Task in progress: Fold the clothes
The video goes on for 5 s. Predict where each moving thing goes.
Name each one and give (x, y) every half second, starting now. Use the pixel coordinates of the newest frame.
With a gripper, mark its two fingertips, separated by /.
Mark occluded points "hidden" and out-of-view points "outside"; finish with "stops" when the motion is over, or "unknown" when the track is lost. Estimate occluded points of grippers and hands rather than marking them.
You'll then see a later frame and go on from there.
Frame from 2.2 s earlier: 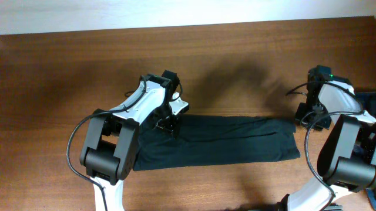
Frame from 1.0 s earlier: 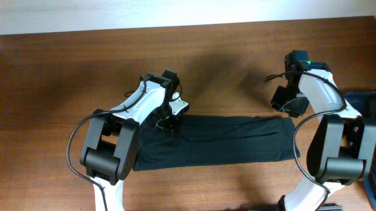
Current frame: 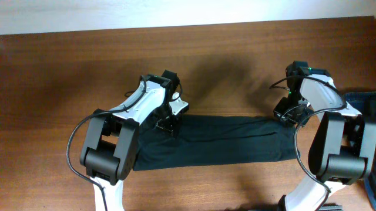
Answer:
dark green garment: (214, 141) (214, 141) (214, 141) (213, 142) (211, 143) (208, 141) (205, 140) (204, 140) (204, 140) (205, 137) (206, 132)
robot's left gripper: (166, 132)/(176, 137) (166, 132)/(176, 137) (166, 132)/(177, 137) (166, 132)/(177, 137) (166, 132)/(177, 137) (164, 130)/(176, 136) (159, 109)/(174, 115) (141, 96)/(155, 97) (141, 95)/(155, 96) stops
robot's right gripper: (287, 127)/(287, 127) (282, 123)/(286, 126) (275, 116)/(282, 122) (276, 127)/(282, 131) (285, 136)/(293, 141) (289, 145)/(299, 149) (298, 115)/(316, 122) (282, 130)/(282, 130) (268, 137)/(268, 137) (264, 142)/(264, 142) (263, 118)/(263, 118)

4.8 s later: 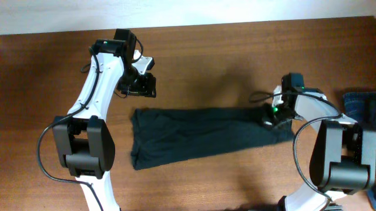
dark green garment: (206, 132) (207, 131) (207, 131) (209, 129) (209, 128) (209, 129) (205, 125) (200, 123) (197, 123) stops
robot's left gripper: (141, 94)/(155, 96) (144, 101)/(158, 99) (142, 120)/(156, 117) (137, 116)/(152, 114) (153, 138)/(153, 138) (150, 141)/(150, 141) (145, 130)/(145, 130) (129, 125)/(132, 124) (123, 113)/(141, 109) (124, 113)/(142, 109) (124, 107)/(141, 104)
robot's right gripper: (263, 122)/(263, 122) (263, 118)/(263, 118) (263, 118)/(263, 118) (264, 110)/(264, 110) (264, 110)/(264, 110) (264, 112)/(264, 112) (267, 111)/(267, 111) (268, 106)/(273, 108) (267, 110)/(284, 113) (262, 123)/(277, 126) (267, 123)/(267, 123)

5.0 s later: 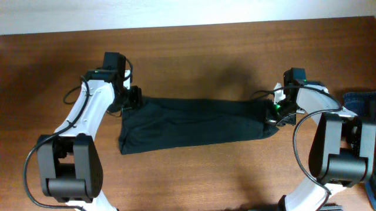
dark green garment: (195, 122) (203, 120) (215, 119) (198, 120) (186, 120) (182, 121) (180, 122) stops
robot's left gripper: (124, 107)/(141, 104) (123, 105)/(140, 102) (121, 102)/(139, 99) (107, 99)/(126, 95) (89, 102)/(107, 96) (89, 103)/(107, 96) (90, 103)/(108, 96) (122, 99)/(127, 97) (149, 117)/(149, 117) (146, 121)/(146, 121) (157, 99)/(163, 100)
robot's right gripper: (267, 123)/(267, 123) (279, 110)/(279, 110) (286, 109)/(286, 109) (248, 90)/(248, 90) (192, 98)/(192, 98) (166, 111)/(167, 111) (155, 123)/(175, 110) (185, 108)/(208, 102) (219, 99)/(244, 98) (225, 99)/(250, 98) (248, 95)/(274, 99)

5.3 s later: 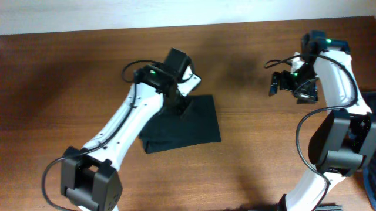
dark green garment: (179, 122) (179, 122) (179, 122) (176, 119) (161, 103) (152, 100) (151, 100) (151, 100) (135, 98) (116, 95) (96, 93)
robot's left gripper: (174, 103)/(187, 112) (186, 117)/(186, 117) (183, 118)/(183, 118) (183, 119)/(183, 119) (164, 98)/(167, 99) (139, 89)/(139, 89) (132, 88)/(136, 89) (149, 96)/(149, 96) (154, 97)/(154, 97) (123, 93)/(123, 93) (85, 88)/(85, 88)
robot's right gripper: (270, 94)/(297, 102) (279, 95)/(306, 103) stops

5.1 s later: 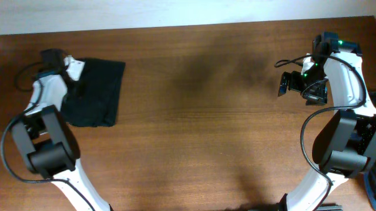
dark green garment: (92, 92) (91, 91) (89, 91) (88, 90) (63, 89) (46, 95) (41, 97) (41, 97) (40, 97) (39, 98) (37, 98)
robot's left gripper: (77, 90)/(77, 90) (67, 91)/(67, 91) (99, 88)/(99, 88) (97, 86)/(97, 86) (70, 86)/(70, 86) (50, 95)/(50, 95) (48, 94)/(49, 94) (48, 104)/(48, 104) (48, 119)/(48, 119) (46, 123)/(46, 123) (40, 124)/(40, 124)

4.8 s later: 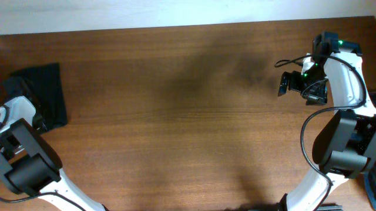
robot's left gripper: (42, 126)/(42, 126) (38, 122)/(38, 122) (39, 120)/(39, 120) (34, 122)/(34, 122) (30, 110)/(43, 104) (15, 74)/(48, 61) stops
robot's right gripper: (279, 95)/(306, 103) (279, 95)/(306, 103) (279, 95)/(306, 103) (279, 95)/(306, 103) (279, 95)/(306, 103) (279, 95)/(306, 103) (279, 95)/(306, 103) (279, 94)/(306, 103) (284, 78)/(318, 84) (280, 110)/(322, 99) (272, 130)/(309, 119)

